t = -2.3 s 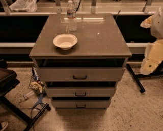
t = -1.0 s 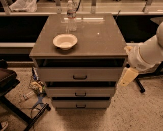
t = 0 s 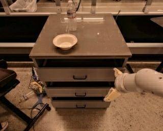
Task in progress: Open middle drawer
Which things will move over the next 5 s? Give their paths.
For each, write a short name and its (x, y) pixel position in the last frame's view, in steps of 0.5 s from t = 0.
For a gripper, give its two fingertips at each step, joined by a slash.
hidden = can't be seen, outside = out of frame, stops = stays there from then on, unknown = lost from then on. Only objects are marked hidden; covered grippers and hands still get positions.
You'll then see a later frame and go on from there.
robot gripper: (114, 69)/(105, 100) (112, 72)/(103, 102) (110, 75)/(101, 105) (106, 80)/(98, 107) (104, 84)/(97, 108) (101, 84)/(95, 108) (98, 84)/(92, 105) (95, 85)/(90, 101) (93, 88)/(91, 97) (92, 90)/(91, 95) (92, 91)/(91, 96)

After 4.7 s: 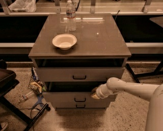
grey drawer with black handle: (80, 92) (80, 93) (80, 94) (80, 95) (80, 95) (80, 98) (80, 99) stops
robot gripper: (92, 91)/(91, 96) (92, 92)/(91, 97) (92, 95)/(91, 100) (93, 96)/(92, 101) (93, 96)/(92, 101) (94, 103)/(93, 108) (94, 104)/(95, 109) (94, 106)/(94, 111) (92, 105)/(93, 108) (91, 102)/(91, 104) (89, 98)/(90, 101)

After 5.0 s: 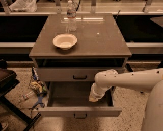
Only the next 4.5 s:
grey drawer with black handle: (80, 100) (80, 100) (80, 100) (80, 101) (80, 101) (80, 104) (80, 108) stops
robot gripper: (89, 98)/(90, 101) (89, 99)/(89, 101) (88, 99)/(88, 101) (89, 102)/(89, 104) (90, 105)/(90, 107) (91, 110)/(91, 113) (93, 116)/(93, 119) (94, 113)/(93, 120) (94, 111)/(93, 121) (94, 109)/(93, 122)

